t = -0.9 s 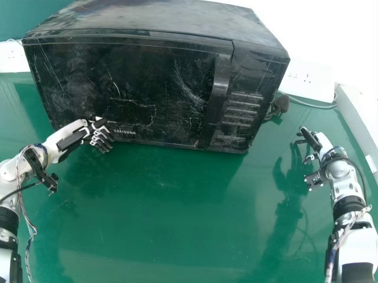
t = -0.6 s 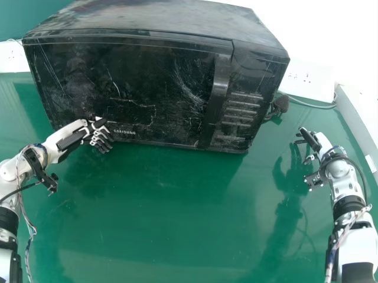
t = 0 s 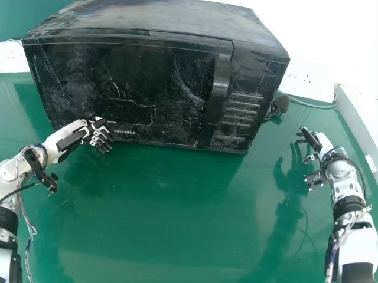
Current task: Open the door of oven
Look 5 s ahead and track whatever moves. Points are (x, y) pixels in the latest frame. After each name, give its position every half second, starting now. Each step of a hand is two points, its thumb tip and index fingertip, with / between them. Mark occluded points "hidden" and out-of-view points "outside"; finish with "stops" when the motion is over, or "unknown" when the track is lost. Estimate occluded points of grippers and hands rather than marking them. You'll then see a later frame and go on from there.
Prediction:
left robot hand: (106, 120)/(113, 136) (102, 121)/(120, 135) (93, 124)/(131, 137) (90, 119)/(135, 140) (89, 119)/(139, 136) (89, 116)/(146, 129) (86, 112)/(152, 123) (91, 113)/(161, 121) (103, 109)/(165, 116) (122, 108)/(170, 114) (135, 114)/(175, 116)

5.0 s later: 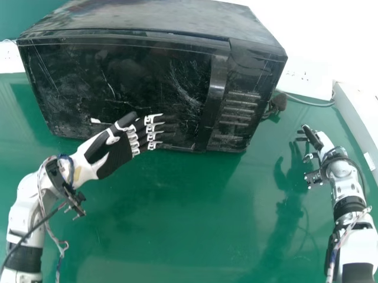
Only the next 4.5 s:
left robot hand: (135, 114)/(175, 116) (151, 119)/(182, 121) (157, 112)/(186, 115) (163, 106)/(190, 110) (166, 104)/(191, 107) (171, 104)/(193, 105) (178, 107)/(195, 105) (186, 109)/(199, 106) (191, 111)/(204, 108) (195, 110)/(207, 108)

